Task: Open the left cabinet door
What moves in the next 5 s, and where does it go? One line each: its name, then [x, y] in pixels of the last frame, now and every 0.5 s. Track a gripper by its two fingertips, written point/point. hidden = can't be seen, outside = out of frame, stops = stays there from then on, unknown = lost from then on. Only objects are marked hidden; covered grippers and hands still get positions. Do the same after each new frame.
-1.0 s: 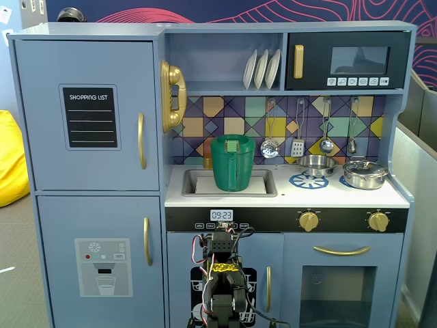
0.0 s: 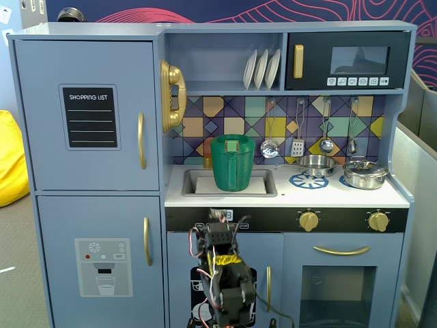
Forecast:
blue cabinet door with shopping list: [90, 115] [90, 115] [90, 115] [90, 115] [90, 115] [86, 119] [83, 121] [86, 120] [86, 120] [81, 122] [71, 125]
gripper: [220, 280]/[219, 280] [188, 203]/[188, 203] [168, 158]/[164, 160] [157, 145]/[148, 148] [145, 147]/[138, 150] [121, 150]/[116, 154] [115, 161]/[111, 165] [160, 153]/[157, 156] [169, 161]/[167, 162] [126, 165]/[125, 166] [132, 160]/[130, 162]

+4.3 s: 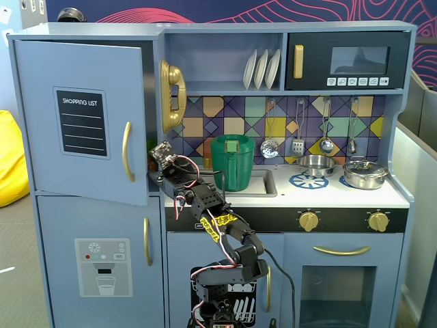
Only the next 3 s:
blue cabinet door with shopping list: [85, 120] [75, 124] [64, 128] [56, 131] stops
gripper: [148, 163]/[146, 164] [115, 165]/[113, 166] [199, 197]/[199, 197] [231, 275]/[230, 275] [232, 294]/[231, 294] stops

